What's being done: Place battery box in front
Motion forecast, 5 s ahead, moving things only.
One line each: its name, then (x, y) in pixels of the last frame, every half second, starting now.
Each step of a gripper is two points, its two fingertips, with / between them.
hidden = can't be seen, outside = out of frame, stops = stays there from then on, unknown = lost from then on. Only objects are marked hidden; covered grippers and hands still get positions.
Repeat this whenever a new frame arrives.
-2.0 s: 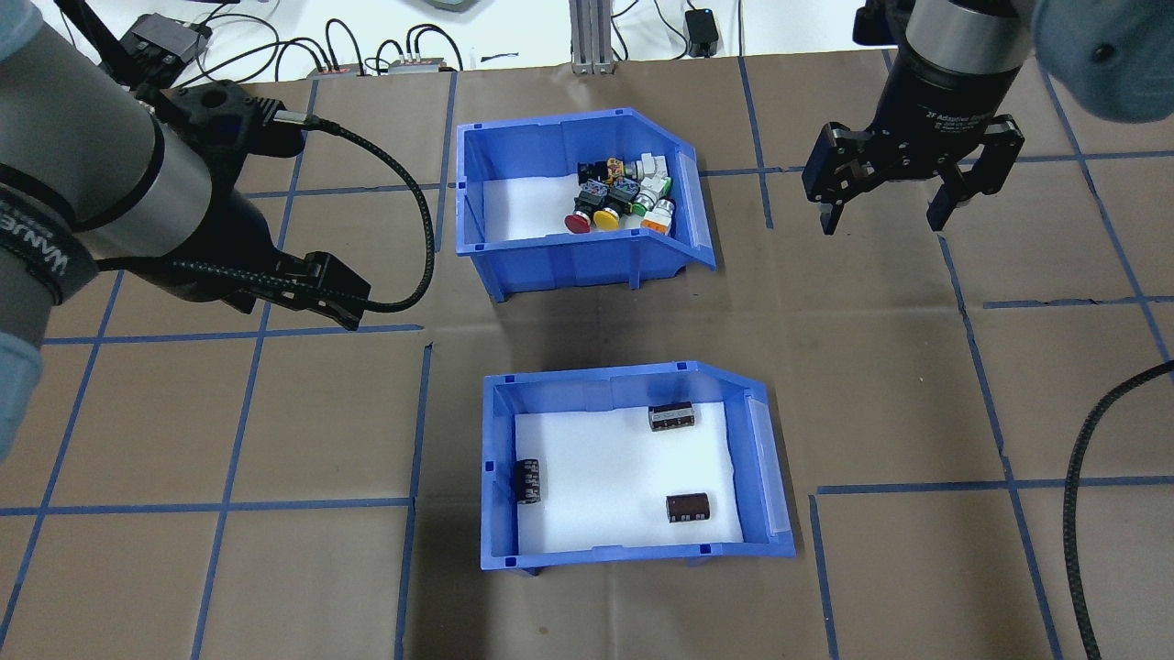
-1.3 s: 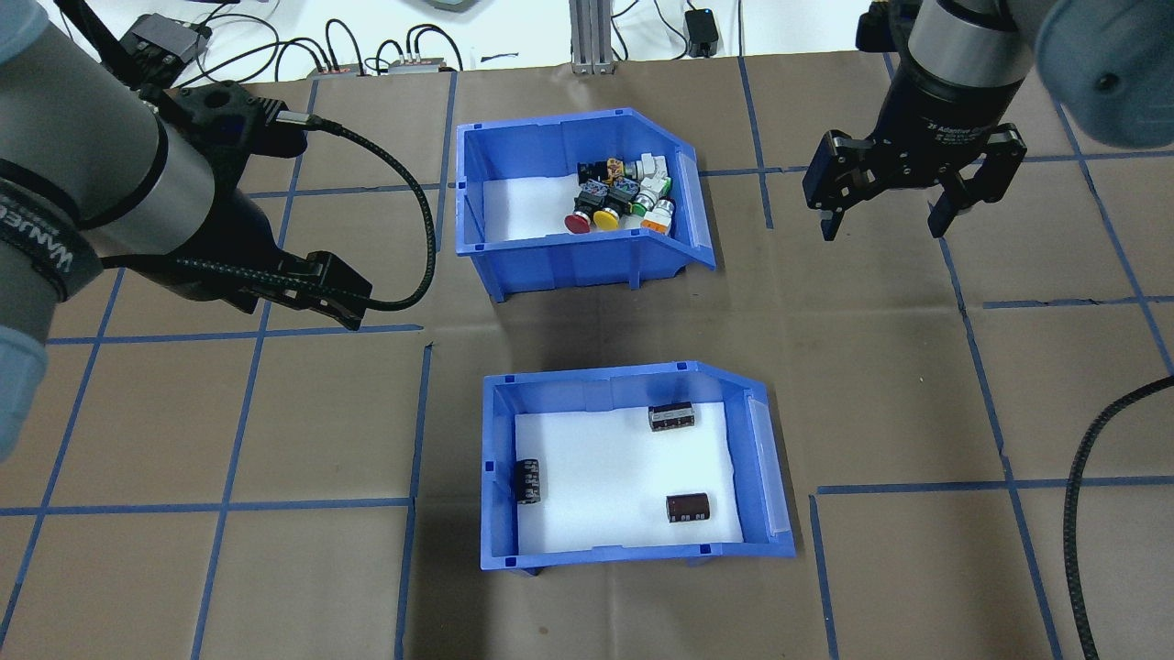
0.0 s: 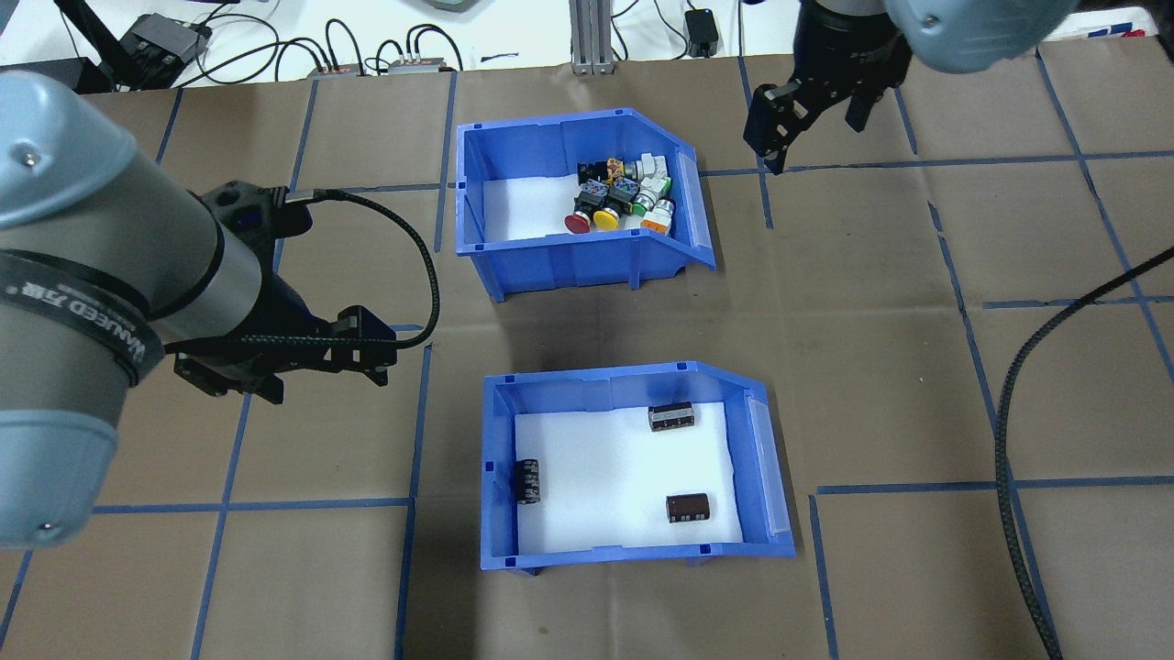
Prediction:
blue bin with black batteries: (633, 466) (633, 466) (633, 466) (633, 466) (633, 466) (633, 466) (633, 466) (632, 455) (621, 426) (569, 348) (513, 258)
blue bin with colorful push buttons: (581, 202) (581, 202) (581, 202) (581, 202) (581, 202) (581, 202) (592, 163) (706, 108) (865, 82) (973, 132) (1000, 214)
robot's left gripper: (283, 389)/(379, 375) (342, 508)/(418, 443) (427, 573)/(472, 482) (504, 622)/(526, 524) (565, 624)/(572, 528) (592, 602)/(590, 510) (602, 572)/(600, 539) (609, 550)/(609, 550) (607, 528)/(607, 528) (539, 436)/(539, 436) (470, 331)/(470, 331)
robot's right gripper: (776, 167)/(852, 128) (640, 173)/(682, 115) (564, 233)/(578, 168) (545, 257)/(551, 197) (552, 273)/(556, 239) (557, 255)/(557, 255) (562, 217)/(562, 217) (668, 153)/(668, 153) (852, 123)/(852, 123) (990, 178)/(990, 178) (1009, 280)/(1009, 280)

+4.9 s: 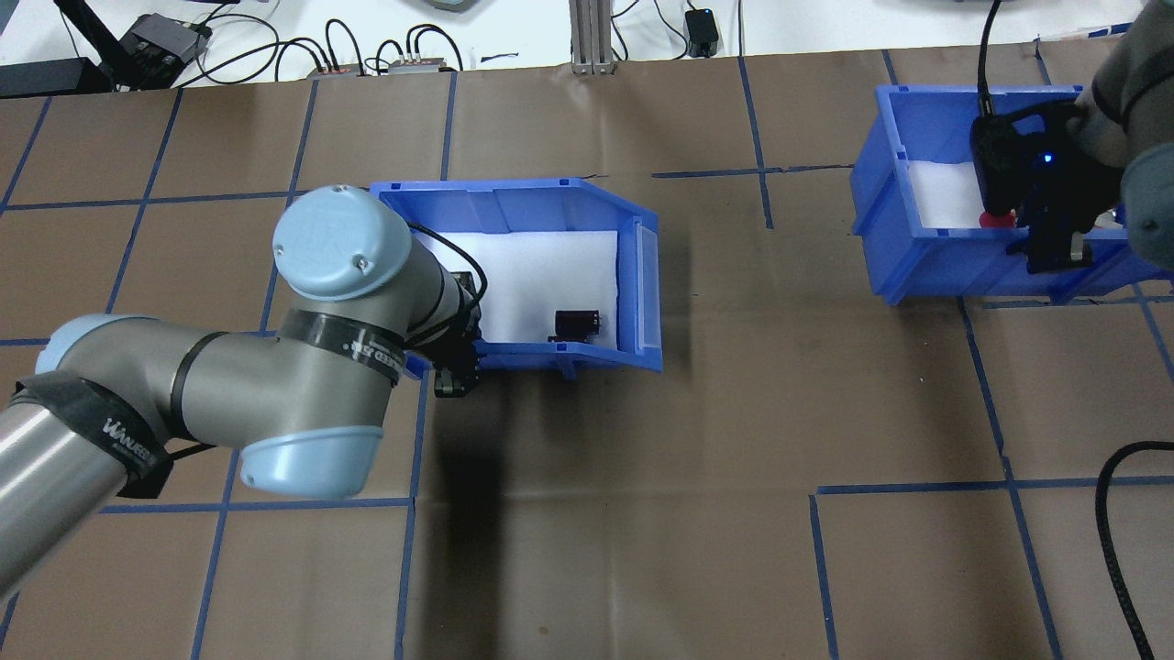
blue bin with black batteries: (516, 277) (517, 218) (576, 202) (603, 198) (605, 209) stops
blue bin with colorful push buttons: (1007, 193) (985, 259) (970, 277) (966, 288) (963, 295) (955, 327) (903, 355) (839, 378) (767, 389) (696, 392) (679, 401)
robot's left gripper: (484, 357)/(484, 357) (484, 276)/(484, 276) (549, 265)/(549, 265) (579, 264)/(579, 259) (582, 290)/(582, 227) (574, 281)/(576, 218) (467, 249)/(506, 187) (335, 204)/(417, 168) (297, 179)/(385, 182) (288, 171)/(376, 181) (287, 172)/(374, 182)
robot's right gripper: (1013, 252)/(1013, 252) (997, 327)/(997, 327) (992, 341)/(992, 341) (988, 351)/(988, 351) (985, 360)/(985, 360) (976, 393)/(976, 393) (913, 427)/(913, 427) (827, 459)/(827, 459) (757, 470)/(757, 470) (674, 472)/(674, 472) (654, 500)/(653, 466)

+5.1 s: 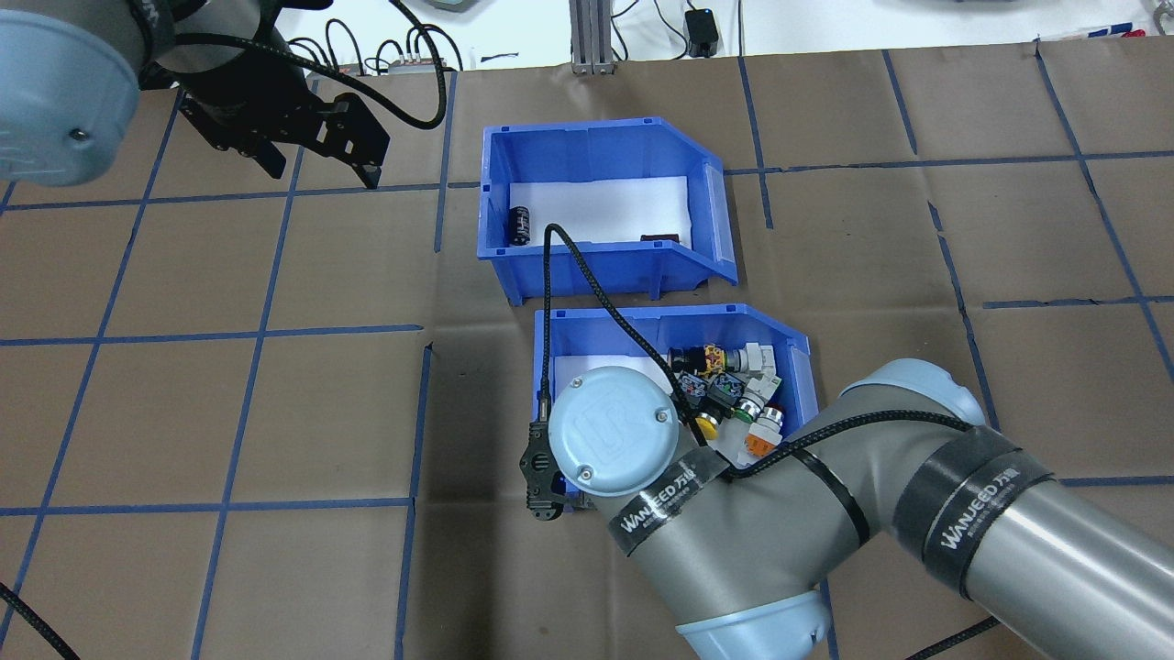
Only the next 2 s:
robot's right gripper: (652, 525)/(651, 443) (651, 518)/(649, 434) (663, 434)/(670, 348) (743, 295)/(792, 226) (805, 206)/(889, 175)

